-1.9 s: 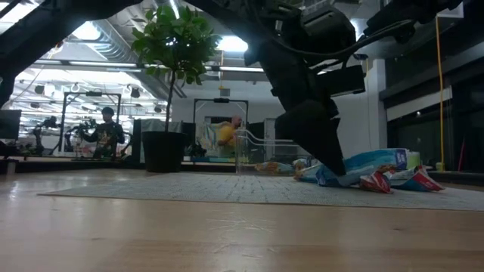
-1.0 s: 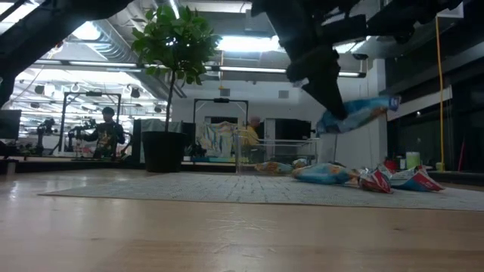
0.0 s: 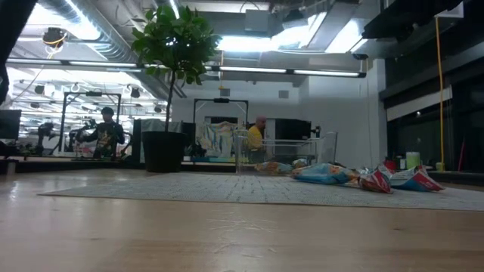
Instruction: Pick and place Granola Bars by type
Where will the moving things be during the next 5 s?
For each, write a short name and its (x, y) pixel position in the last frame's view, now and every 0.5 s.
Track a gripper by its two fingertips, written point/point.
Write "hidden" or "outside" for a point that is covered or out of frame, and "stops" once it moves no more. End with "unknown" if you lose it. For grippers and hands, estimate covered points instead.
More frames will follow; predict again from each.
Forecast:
robot's right gripper: (367, 30)/(365, 36) (361, 29)/(359, 34) (354, 40)/(352, 44) (340, 43)/(338, 46) (334, 36)/(332, 39) stops

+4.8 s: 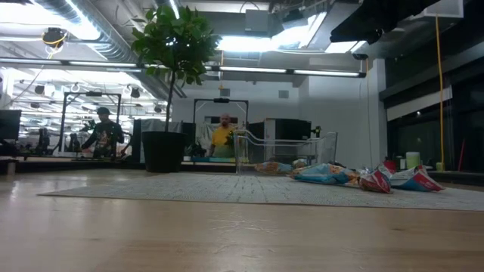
robot's left gripper: outside (227, 7)/outside (244, 37)/(248, 28) (241, 32)/(246, 26) (239, 19)/(242, 13) outside (142, 35)/(142, 28) (136, 77)/(136, 73) (133, 82)/(132, 80) (128, 77)/(128, 77) (129, 81)/(128, 80)
robot's right gripper: (333, 35)/(332, 40) (337, 43)/(336, 48) (383, 85)/(382, 94) (403, 127)/(411, 137) (395, 134)/(411, 144) (396, 148)/(411, 154) (396, 147)/(411, 154) (396, 147)/(411, 155) (395, 147)/(411, 155) (398, 147)/(414, 156) (397, 147)/(416, 156)

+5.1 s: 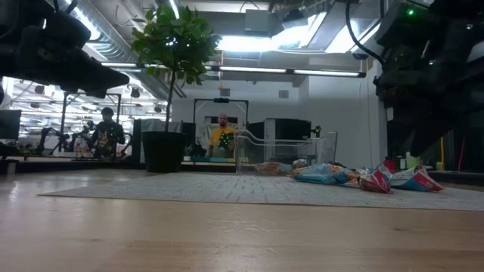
teal and red granola bar: (410, 180) (409, 180) (408, 181) (407, 179) (415, 93) (420, 42) hidden hidden hidden hidden hidden
robot's right gripper: (396, 148)/(415, 157) (381, 176)/(401, 178) (375, 179)/(385, 181) (380, 176)/(382, 177) (383, 112)/(384, 113) (390, 17)/(389, 19) outside outside outside outside outside

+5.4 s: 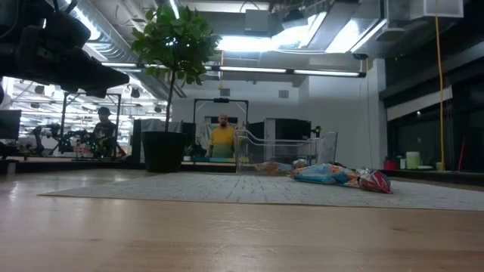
robot's right gripper: outside outside outside outside outside outside/(429, 9) (380, 22)/(364, 29) (321, 39)/(314, 44) (318, 95)/(316, 99) (346, 137)/(347, 141) (353, 154)/(358, 163)

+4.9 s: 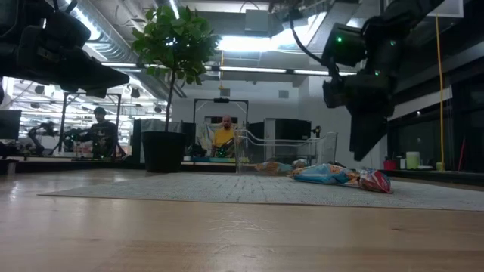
teal and red granola bar: (374, 181) (373, 181) (372, 181) (371, 181) (376, 181) (380, 181) (398, 182) (397, 181) (392, 176) hidden hidden
robot's right gripper: (353, 152)/(358, 161) (363, 173)/(368, 178) (357, 175)/(361, 179) (362, 177)/(362, 178) (365, 176)/(365, 177) (374, 172)/(373, 181) (415, 175)/(403, 186) (416, 177)/(410, 182) (408, 169)/(407, 171) (378, 72)/(378, 73) outside

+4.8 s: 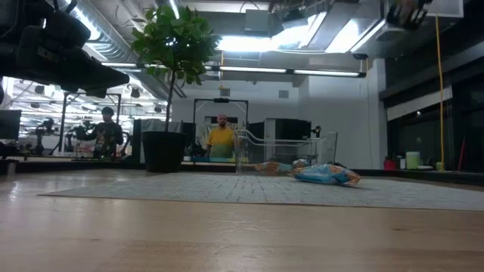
robot's right gripper: outside outside outside outside outside outside outside outside outside outside/(480, 45) (376, 41)/(371, 50)

